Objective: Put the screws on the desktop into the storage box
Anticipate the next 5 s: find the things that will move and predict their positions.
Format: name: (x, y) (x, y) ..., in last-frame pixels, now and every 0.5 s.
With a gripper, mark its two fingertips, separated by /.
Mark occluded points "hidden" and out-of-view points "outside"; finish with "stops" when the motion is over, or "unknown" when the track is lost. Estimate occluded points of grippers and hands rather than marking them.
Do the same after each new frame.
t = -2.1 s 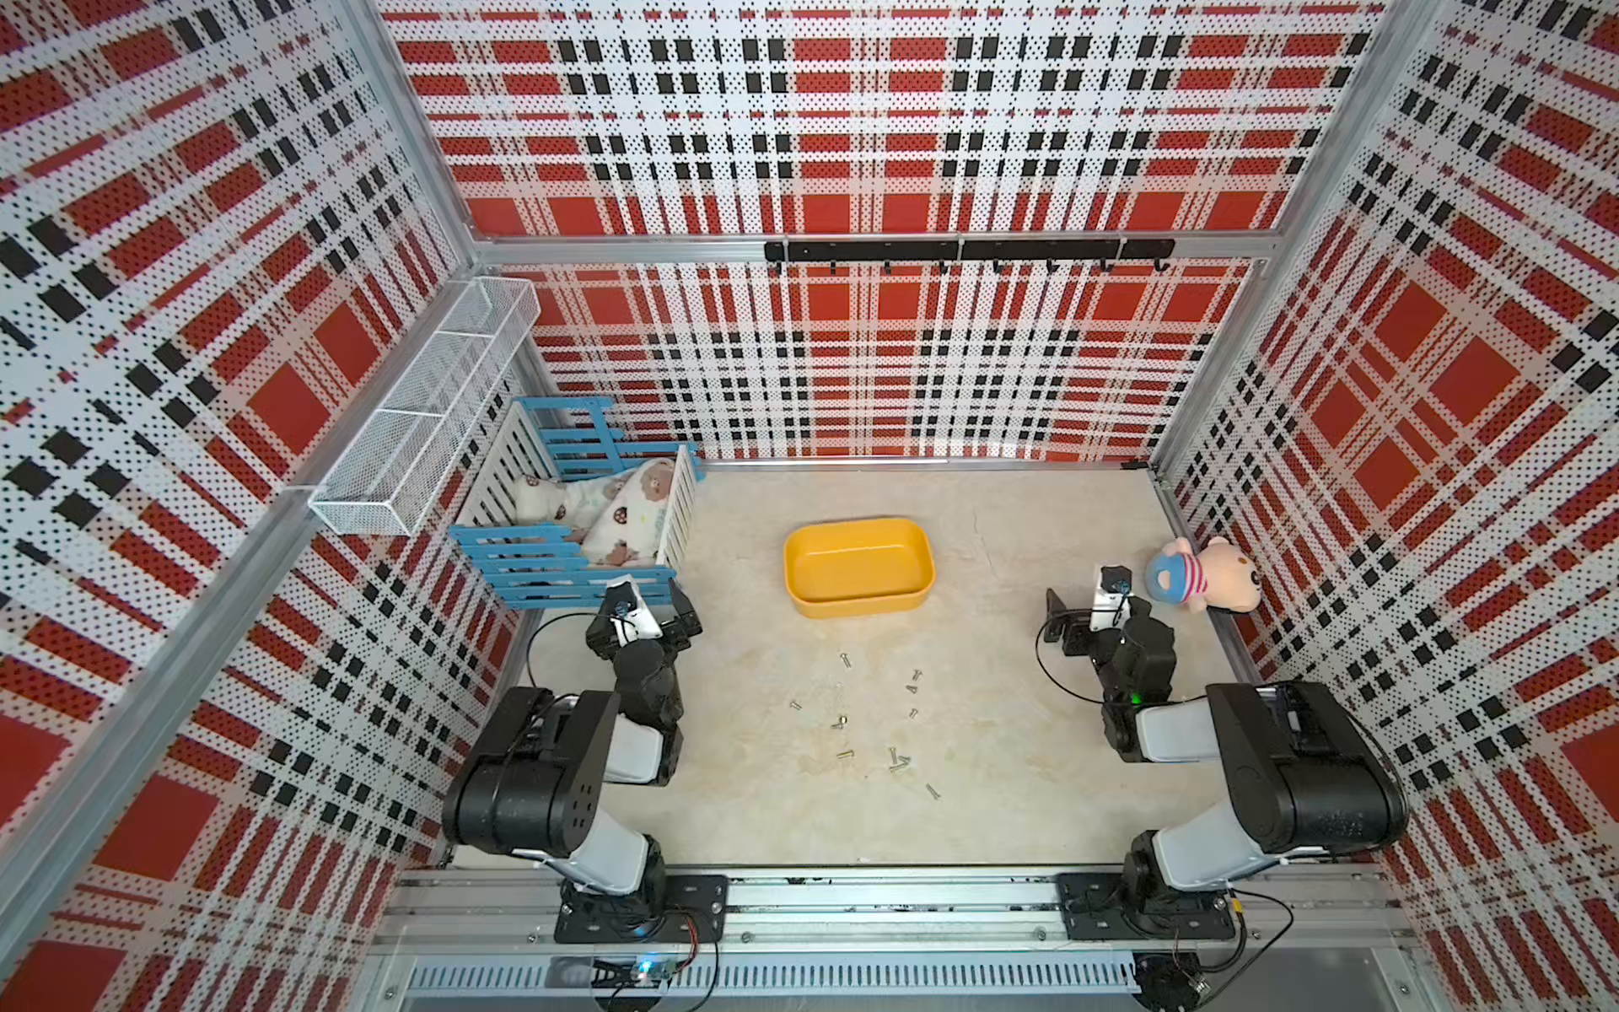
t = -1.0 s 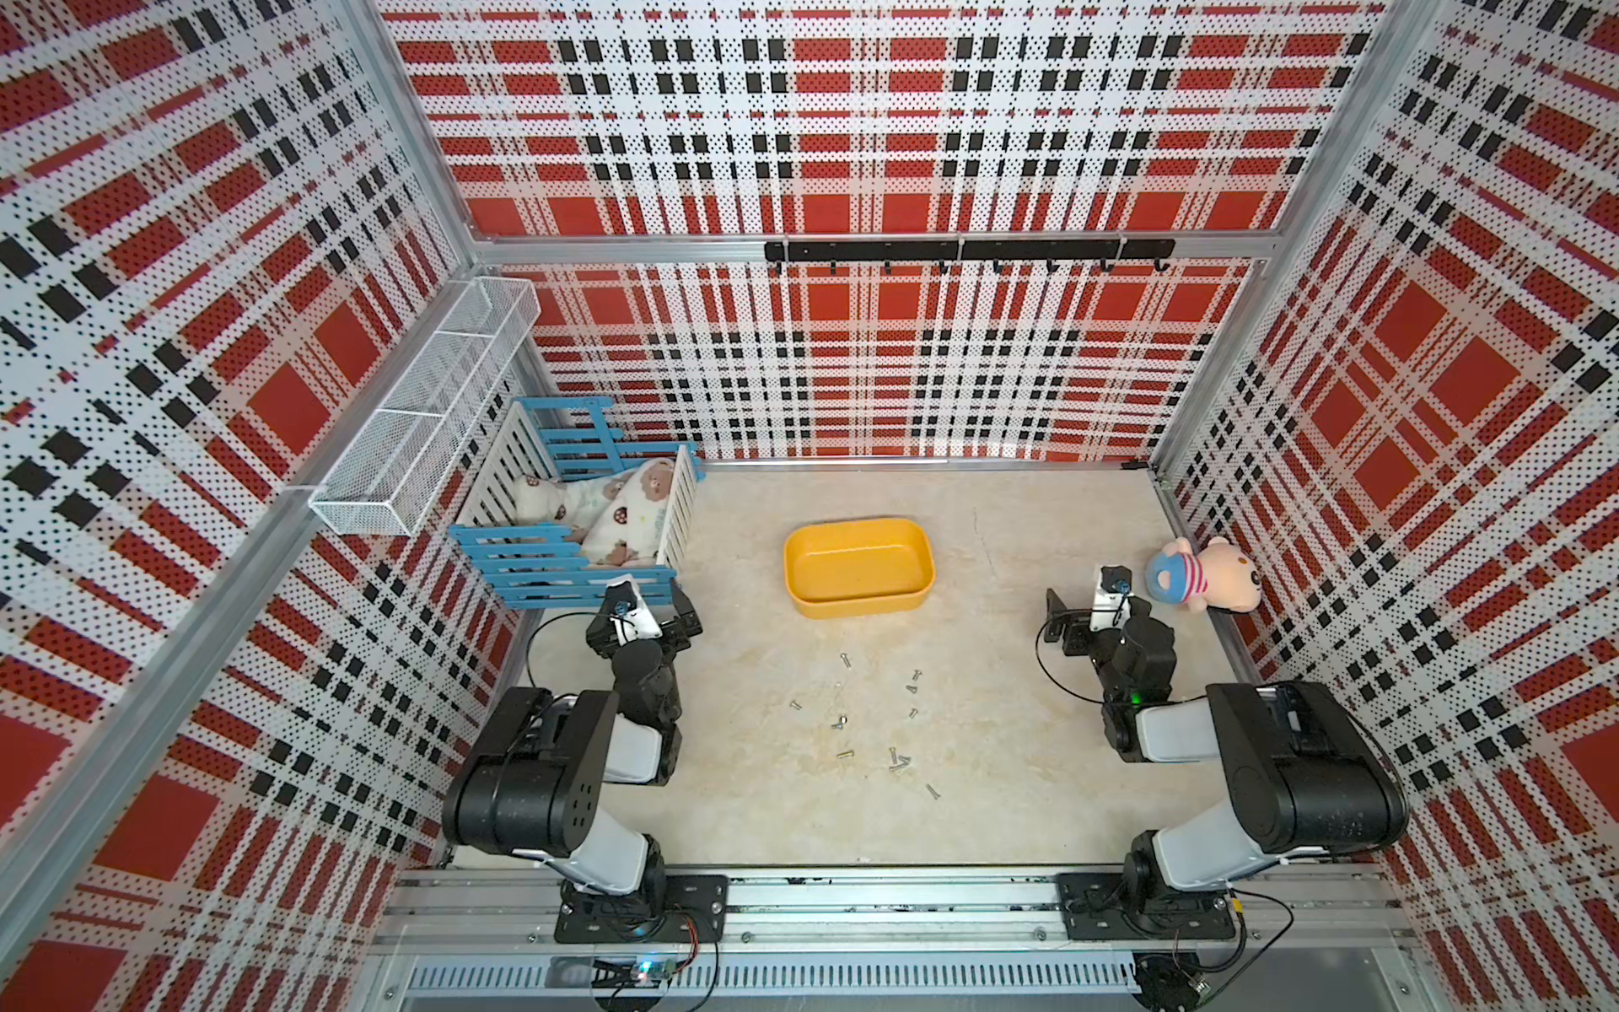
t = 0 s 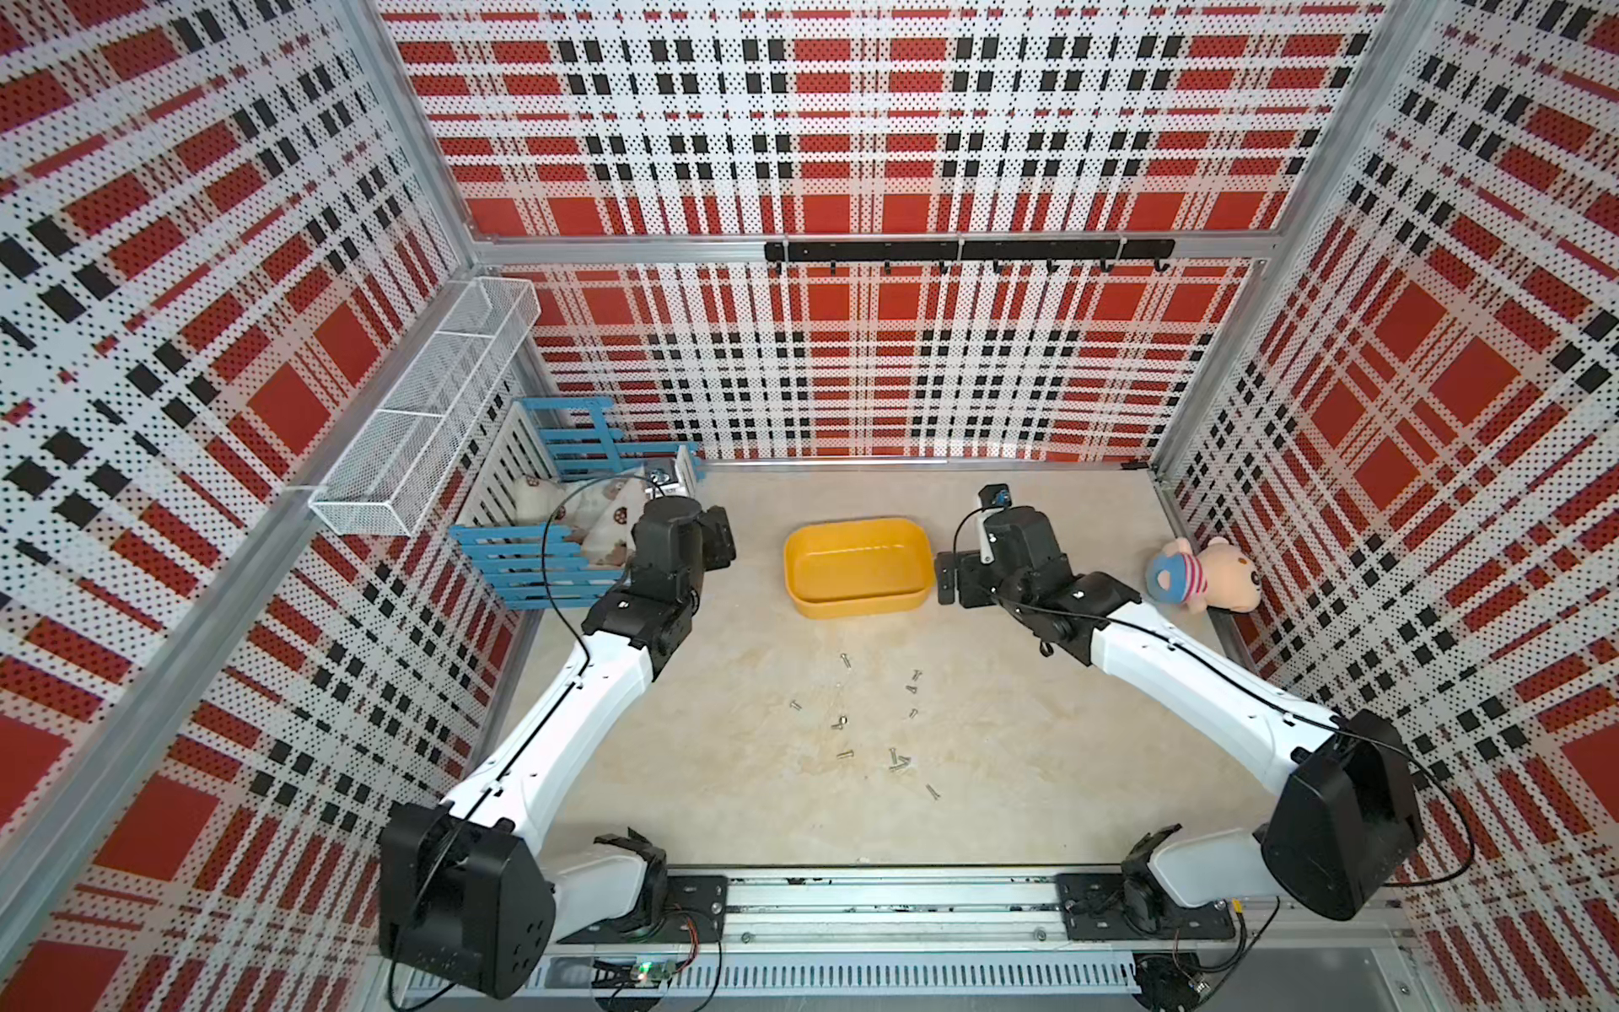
left gripper: (673, 516)/(718, 511) (676, 547)/(714, 542) (683, 553)/(718, 548) stops
right gripper: (941, 567)/(981, 567) (916, 622)/(946, 622) (915, 648)/(938, 649) (908, 664)/(928, 666) (909, 670)/(923, 673) (914, 669)/(919, 672) (918, 661)/(923, 664) (897, 602)/(902, 603) (874, 558)/(879, 558) (875, 570)/(880, 570) (875, 574)/(884, 574)

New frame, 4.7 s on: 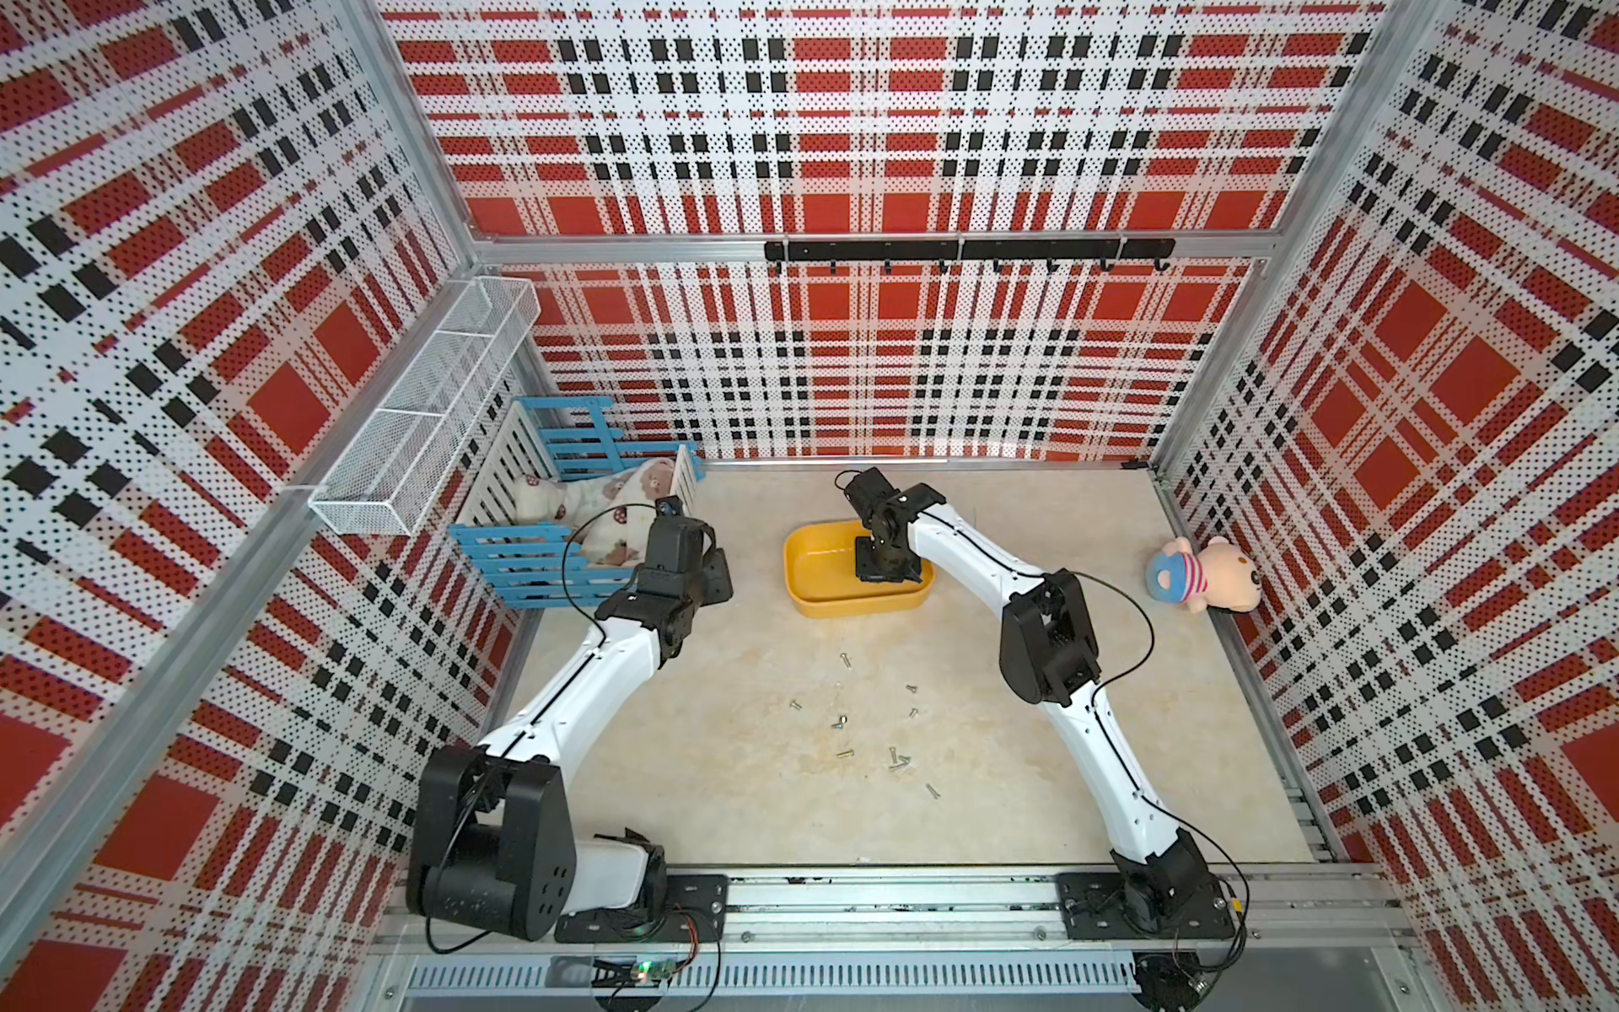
left gripper: (683, 559)/(718, 554) (685, 562)/(721, 557) (688, 562)/(724, 557) (696, 565)/(729, 562) (801, 610)/(826, 611) (842, 645)/(861, 649) (842, 654)/(859, 659) (841, 658)/(854, 662) (844, 658)/(851, 660) (848, 656)/(853, 659) (852, 593)/(857, 596)
right gripper: (875, 574)/(880, 574) (875, 574)/(885, 574) (870, 577)/(888, 577) (914, 527)/(932, 529) (969, 558)/(987, 560) (1000, 578)/(1017, 580) stops

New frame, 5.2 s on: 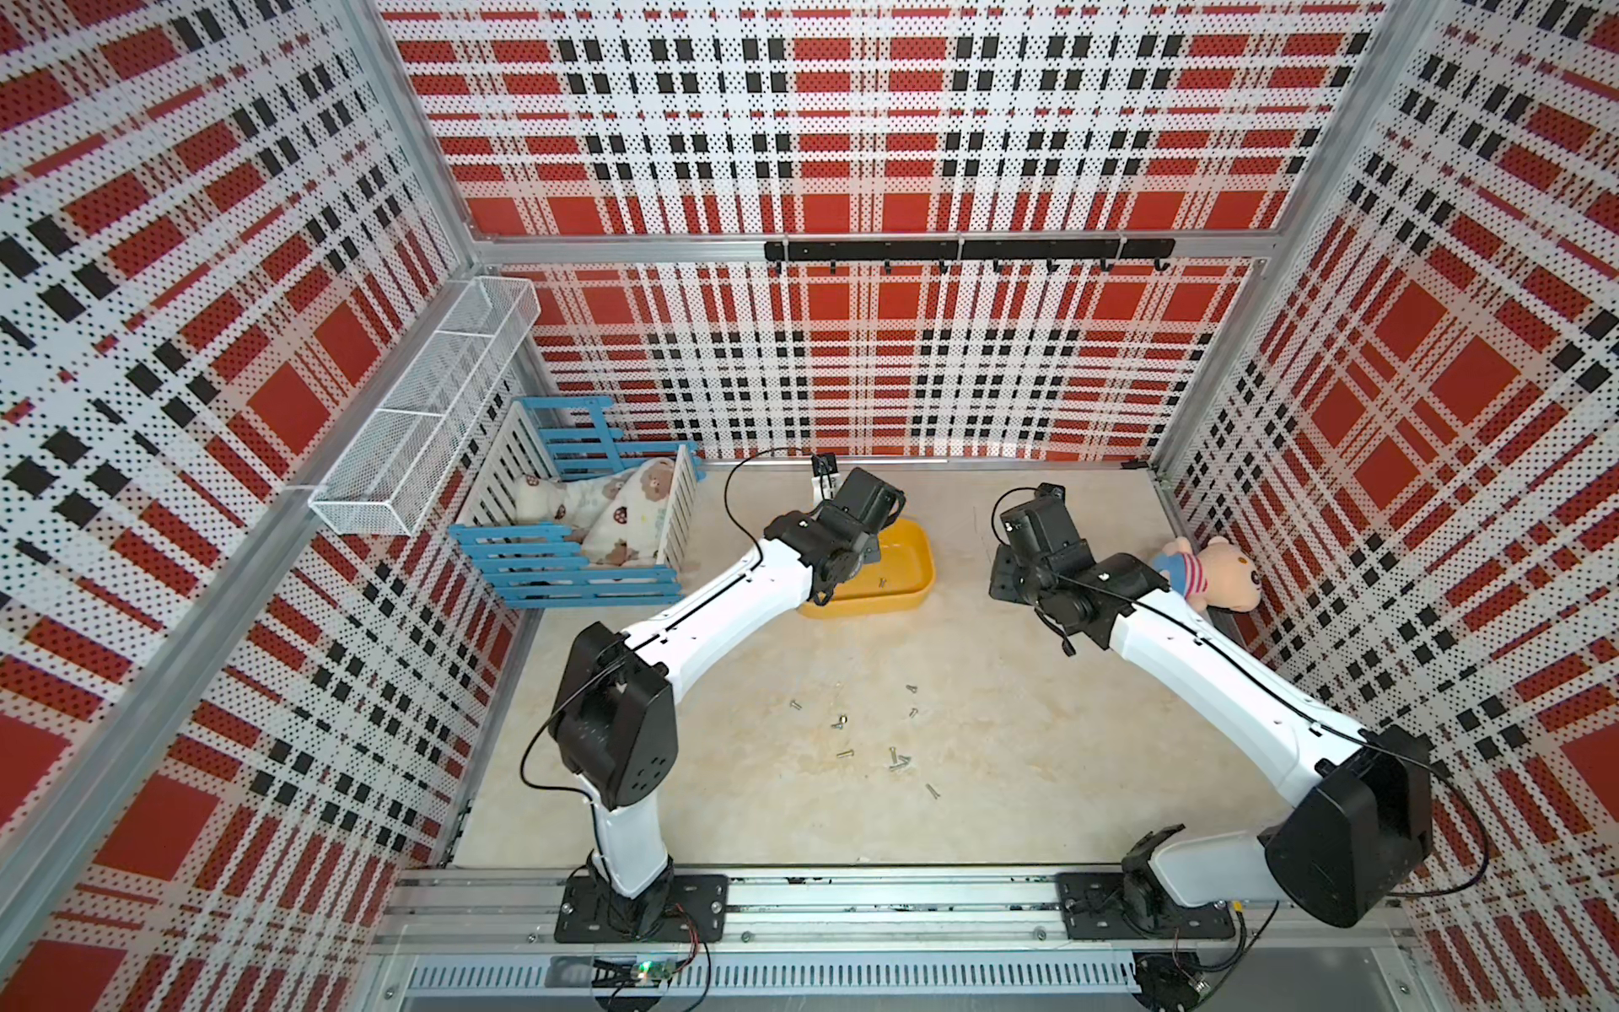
left gripper: (853, 552)/(858, 554) (850, 557)/(855, 559) (852, 566)/(859, 569) (846, 559)/(864, 561) (812, 531)/(830, 534) (742, 522)/(759, 524) (703, 568)/(721, 565) stops
right gripper: (994, 587)/(1012, 589) (989, 589)/(1007, 592) (984, 589)/(1002, 592) (983, 589)/(1001, 592) (964, 606)/(982, 607) (923, 645)/(941, 644) (903, 676)/(920, 670) (903, 691)/(918, 683) stops

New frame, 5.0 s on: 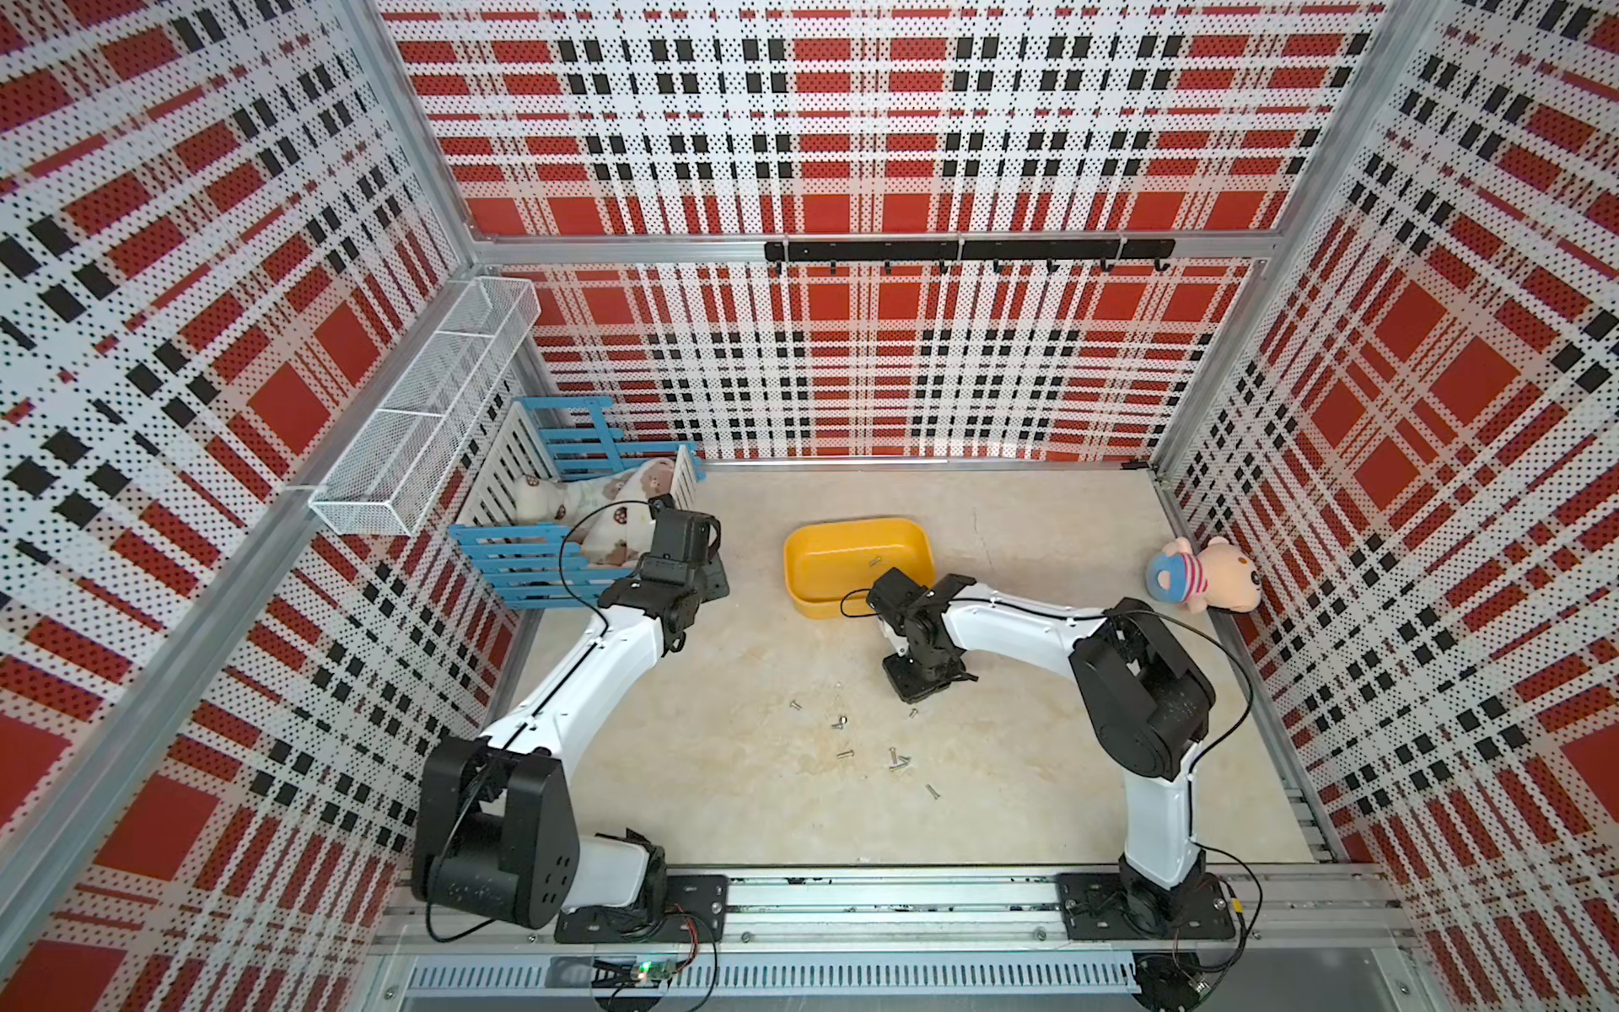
left gripper: (701, 574)/(718, 572) (701, 574)/(718, 572) (701, 577)/(718, 574) (701, 577)/(718, 574) (701, 577)/(718, 574) (698, 577)/(716, 574) (702, 579)/(720, 576) (706, 581)/(724, 578) (727, 595)/(745, 593) (772, 628)/(792, 626) (788, 671)/(806, 665)
right gripper: (908, 688)/(913, 686) (901, 645)/(906, 643) (865, 567)/(870, 564) (875, 562)/(880, 559) (875, 559)/(880, 557) (880, 567)/(888, 564) (884, 553)/(896, 551) (888, 539)/(903, 537) (912, 551)/(930, 549) (966, 600)/(983, 600) (978, 612)/(996, 612)

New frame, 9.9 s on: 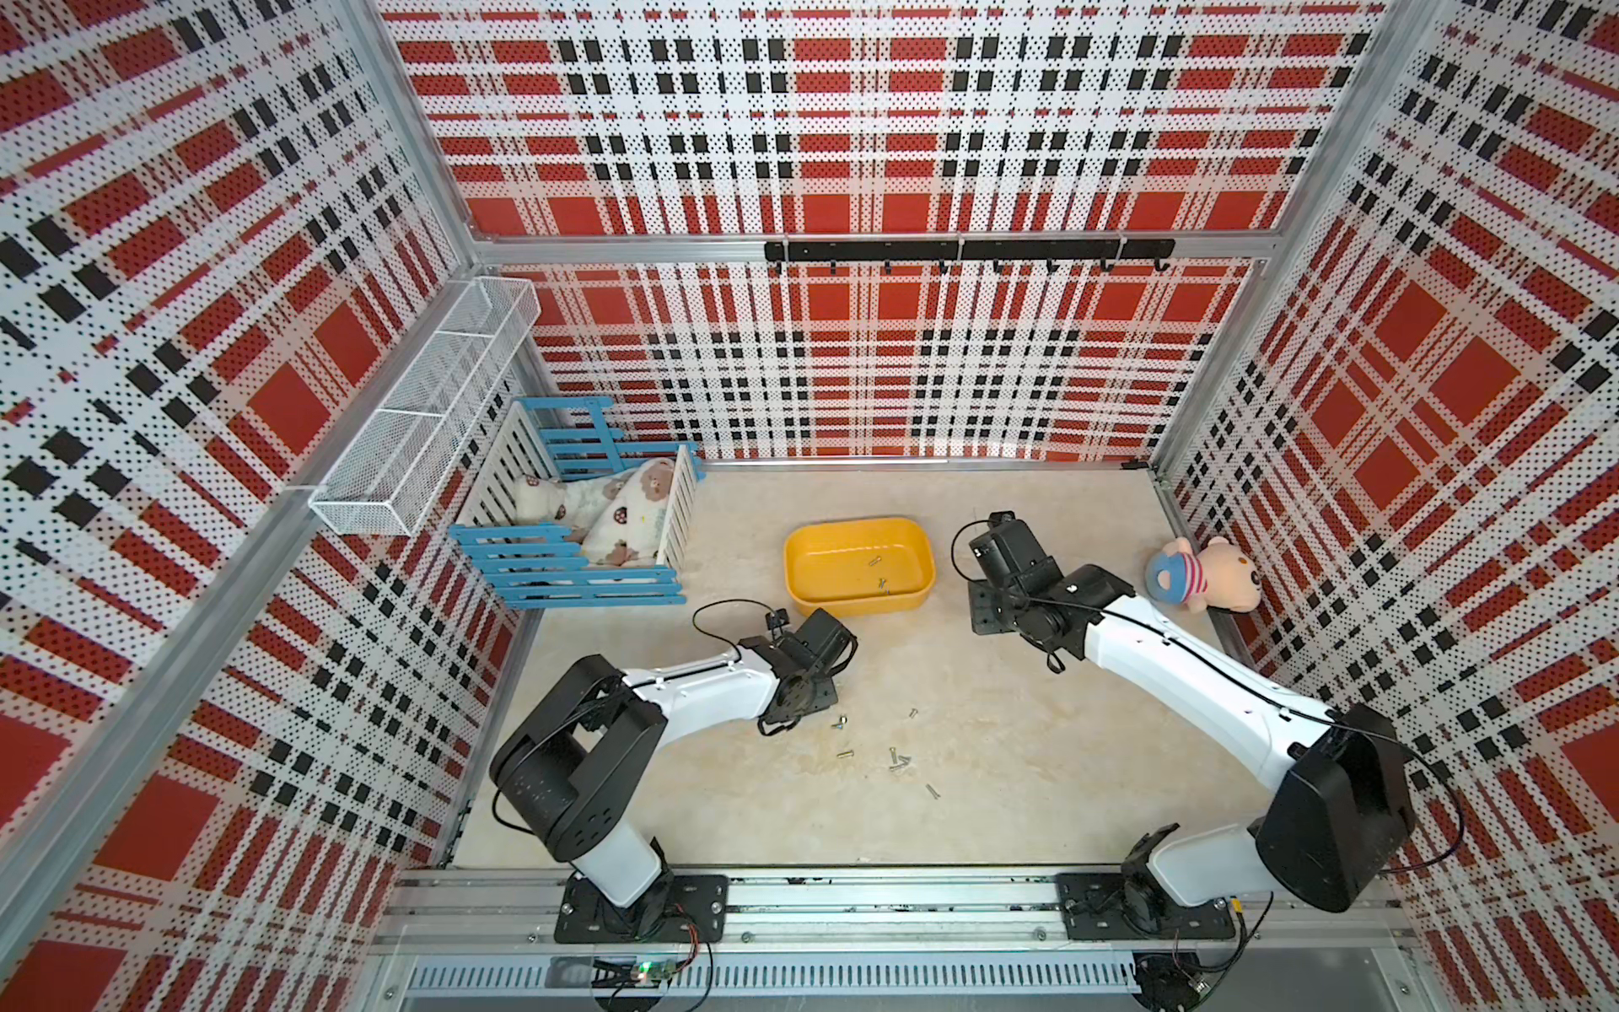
left gripper: (792, 703)/(804, 701) (794, 703)/(802, 701) (799, 698)/(804, 696) (798, 701)/(803, 699) (802, 692)/(807, 689) (829, 600)/(834, 597) (841, 575)/(846, 573) (837, 576)/(849, 572) (832, 542)/(850, 537) (780, 567)/(798, 561) (744, 589)/(761, 582)
right gripper: (976, 622)/(994, 622) (976, 622)/(994, 622) (974, 627)/(992, 627) (974, 627)/(992, 627) (974, 627)/(992, 627) (972, 621)/(990, 621) (969, 620)/(987, 620) (966, 621)/(984, 621) (942, 629)/(960, 627) (922, 673)/(939, 671) (911, 703)/(928, 701)

